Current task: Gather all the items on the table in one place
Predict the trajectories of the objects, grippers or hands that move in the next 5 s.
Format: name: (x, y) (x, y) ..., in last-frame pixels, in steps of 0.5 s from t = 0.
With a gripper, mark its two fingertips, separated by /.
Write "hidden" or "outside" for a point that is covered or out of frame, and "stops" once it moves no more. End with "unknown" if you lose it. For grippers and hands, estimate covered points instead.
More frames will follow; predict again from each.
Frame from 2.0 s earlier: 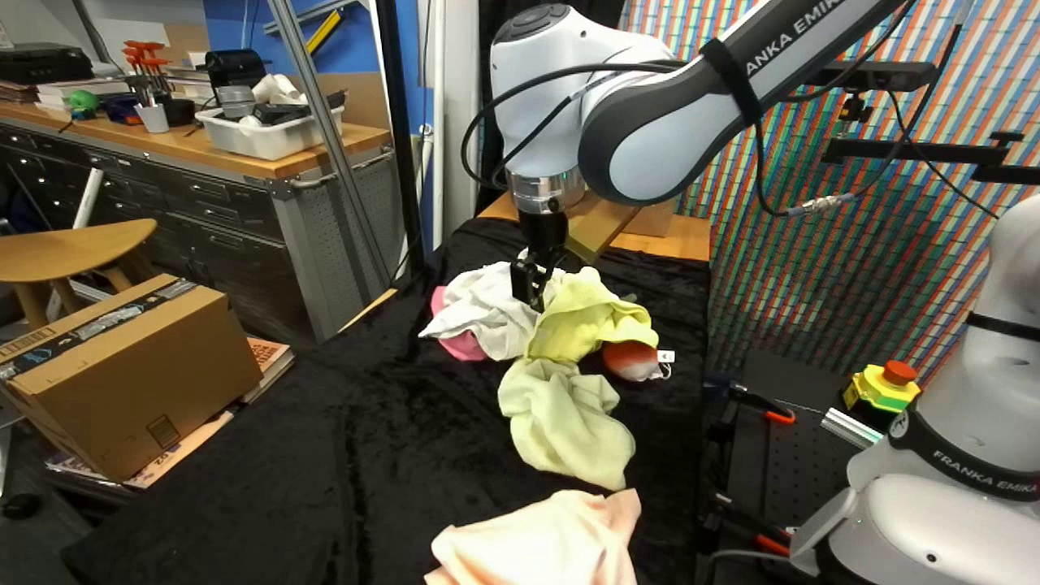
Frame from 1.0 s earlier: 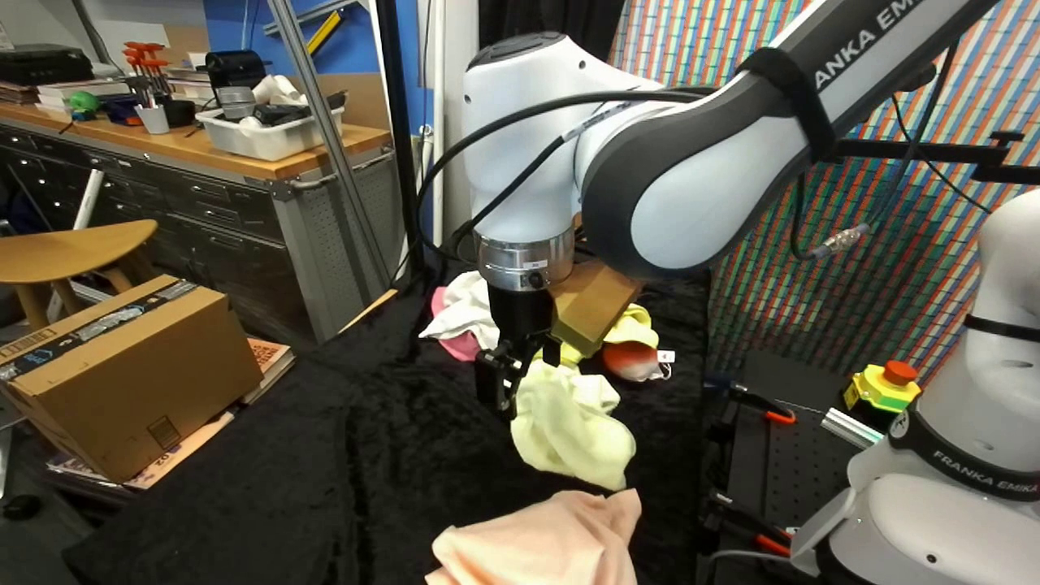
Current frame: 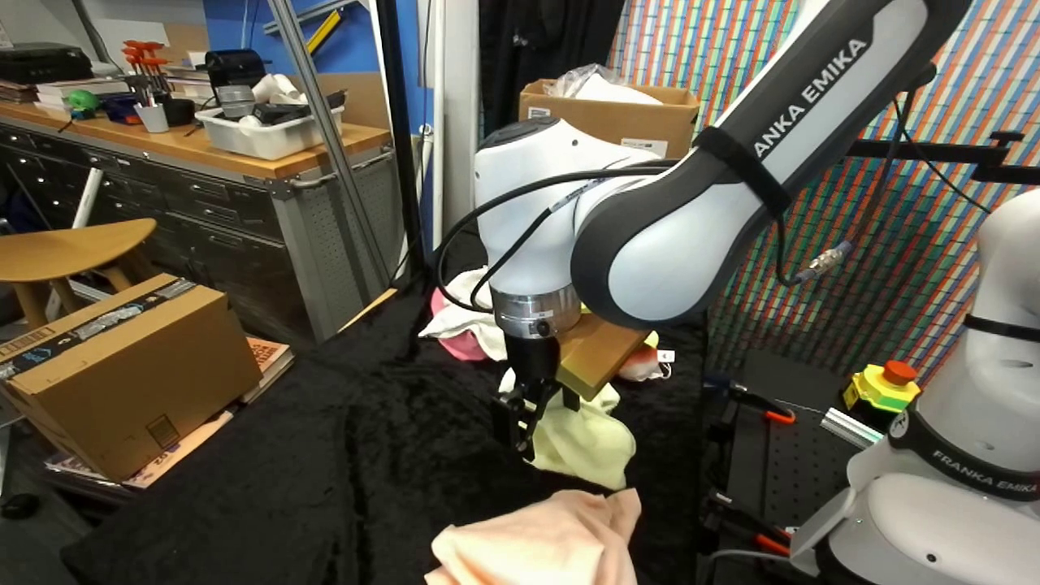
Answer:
pale green cloth: (565, 422) (565, 420) (565, 418) (561, 417) (556, 398) (545, 357) (533, 320) (530, 315) (526, 332) stops
gripper: (569, 407)/(528, 453) (572, 406)/(531, 449) (568, 412)/(536, 443) (558, 420)/(546, 431) (549, 400)/(545, 404) (537, 335)/(532, 338) (536, 269)/(531, 271) (531, 280)/(526, 282) (518, 301)/(514, 303) (525, 301)/(509, 310) (536, 272)/(497, 295)

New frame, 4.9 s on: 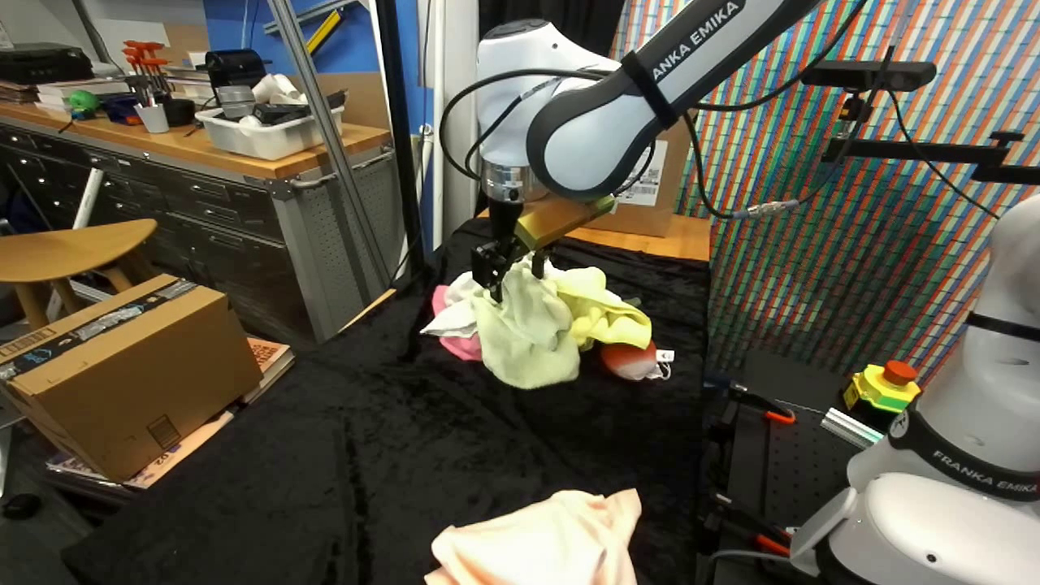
gripper: (535, 277)/(498, 298) (534, 272)/(495, 301) (534, 338)/(501, 375) (549, 397)/(515, 437) (563, 448)/(529, 491) (574, 457)/(541, 501) (565, 459)/(533, 505) (559, 490)/(529, 549) (558, 526)/outside (562, 542)/outside (559, 558)/outside

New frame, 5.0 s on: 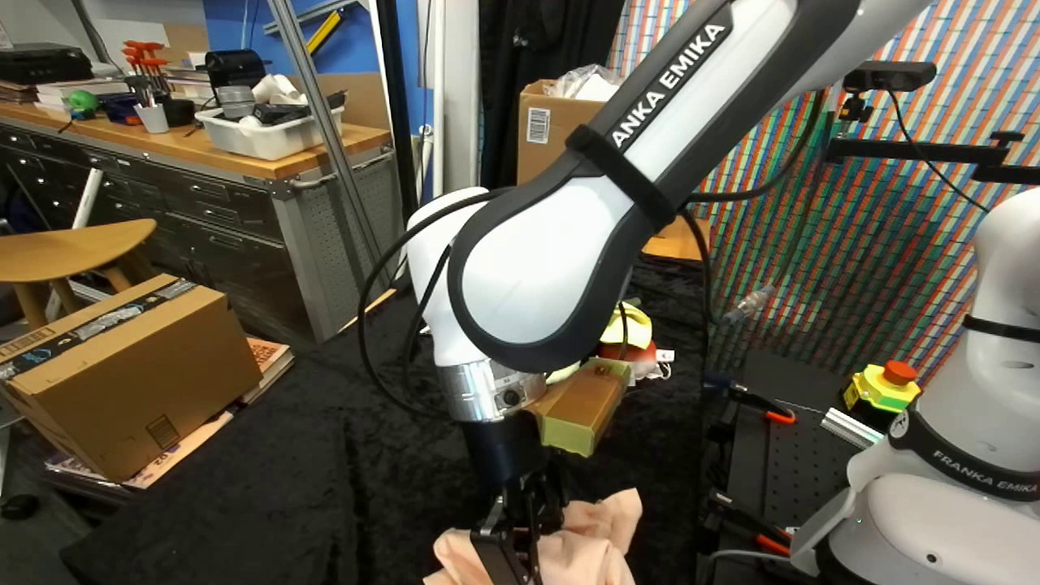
peach cloth: (541, 552) (530, 518) (518, 483) (513, 440) (541, 393) (567, 356) (577, 322) (572, 317) (568, 332) (568, 346) (569, 347)
gripper: (559, 558)/outside (545, 564)/(541, 572) (525, 491)/(520, 496) (528, 389)/(523, 391) (553, 329)/(548, 329) (583, 289)/(579, 289) (597, 250)/(592, 250) (587, 239)/(581, 240) (572, 274)/(567, 276) (564, 292)/(559, 294) (571, 291)/(552, 304)

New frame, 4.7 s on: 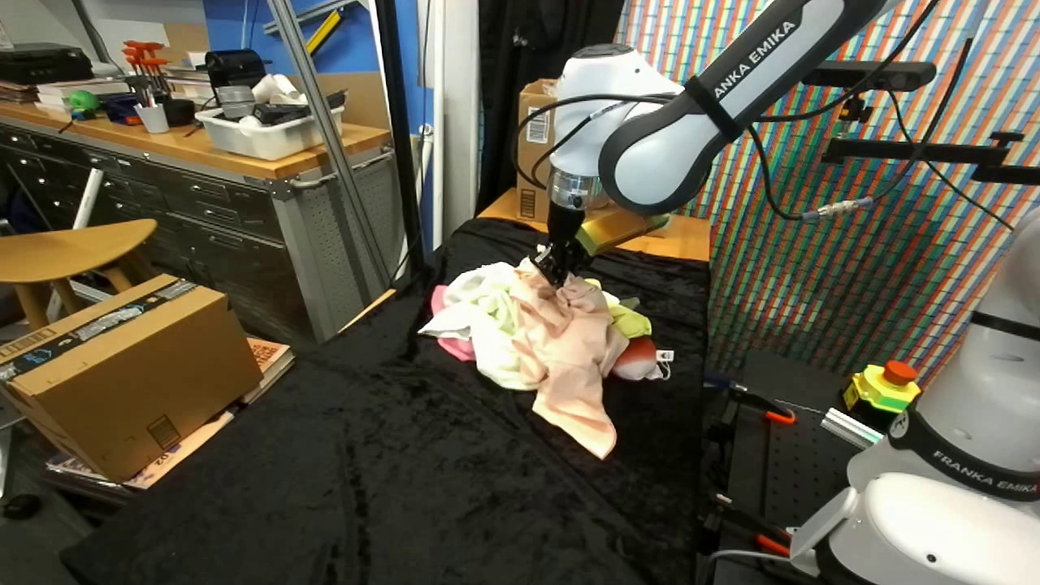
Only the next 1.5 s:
gripper: (563, 293)/(558, 295) (575, 283)/(551, 303) (600, 258)/(568, 294) (642, 257)/(620, 298)

